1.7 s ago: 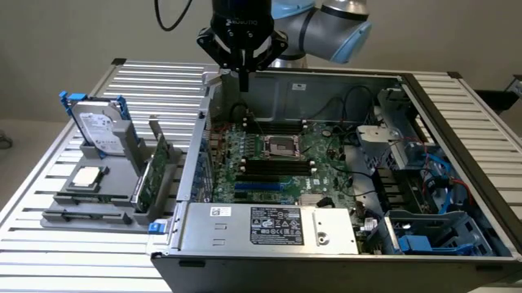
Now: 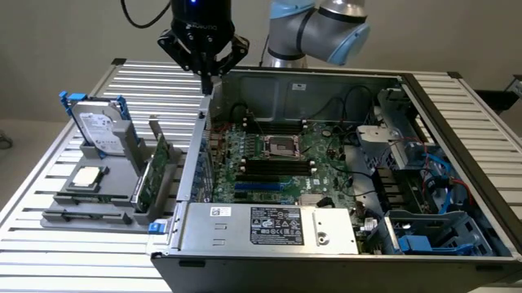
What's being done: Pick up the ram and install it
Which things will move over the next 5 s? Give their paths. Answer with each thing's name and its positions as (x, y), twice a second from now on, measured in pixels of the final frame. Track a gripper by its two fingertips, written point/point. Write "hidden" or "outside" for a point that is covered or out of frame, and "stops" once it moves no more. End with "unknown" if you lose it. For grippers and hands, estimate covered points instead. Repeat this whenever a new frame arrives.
gripper: (205, 92)/(205, 92) (192, 93)/(191, 93) (178, 95)/(177, 95) (165, 97)/(164, 97) (157, 100)/(157, 100) (155, 102)/(155, 102) (152, 105)/(152, 105) (143, 106)/(143, 106) (135, 108)/(135, 108) (132, 110)/(132, 110) (131, 113)/(130, 113)

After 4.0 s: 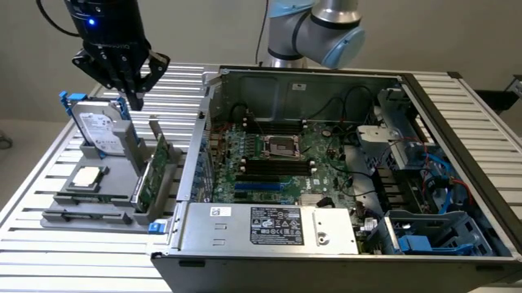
gripper: (135, 108)/(135, 108) (132, 110)/(132, 110) (131, 113)/(130, 113) (125, 116)/(124, 116) (116, 118)/(116, 118) (110, 120)/(109, 120) (104, 122)/(104, 122) (101, 124)/(101, 124) (98, 126)/(98, 126) (94, 128)/(94, 128) (90, 131)/(89, 131)

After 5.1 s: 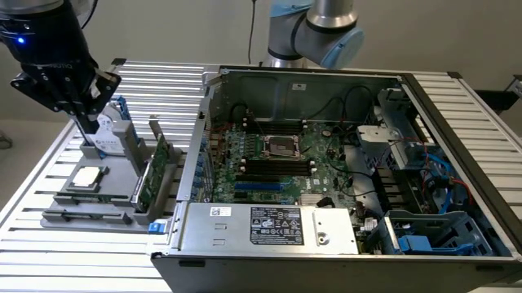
gripper: (89, 131)/(89, 131) (83, 133)/(83, 133) (75, 138)/(74, 138) (66, 147)/(66, 147) (65, 148)/(64, 148) (65, 148)/(64, 148) (65, 148)/(64, 148) (65, 149)/(65, 149) (68, 148)/(67, 148) (70, 145)/(70, 145) (72, 144)/(71, 144)

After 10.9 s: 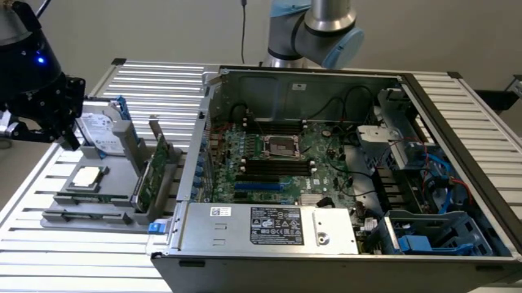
gripper: (68, 149)/(68, 149) (68, 149)/(68, 150) (68, 150)/(68, 151) (68, 151)/(68, 151) (68, 151)/(68, 151) (68, 151)/(68, 151) (68, 151)/(67, 152) (70, 150)/(66, 157) (71, 155)/(67, 162) (71, 160)/(67, 168) (73, 165)/(67, 176)

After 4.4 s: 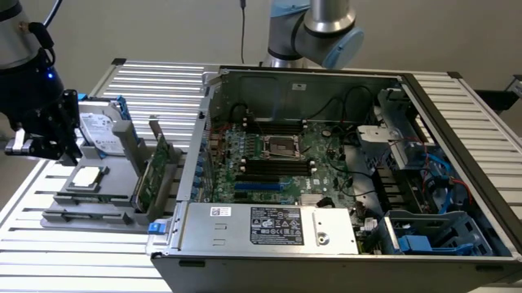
gripper: (71, 159)/(67, 167) (72, 164)/(67, 174) (74, 168)/(66, 183) (73, 176)/(65, 192) (72, 186)/(64, 202) (73, 191)/(66, 207) (76, 195)/(68, 211) (79, 199)/(72, 214) (82, 202)/(75, 217) (85, 204)/(78, 220) (87, 207)/(80, 222)

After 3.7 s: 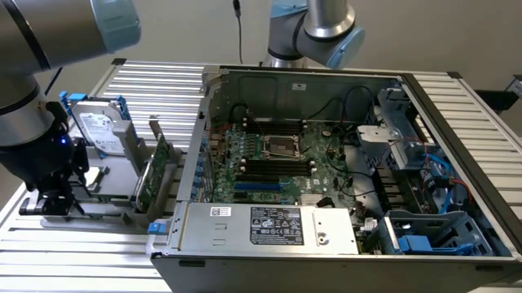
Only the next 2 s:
gripper: (80, 200)/(73, 216) (84, 203)/(76, 218) (86, 205)/(79, 221) (87, 208)/(80, 223) (88, 210)/(80, 226)

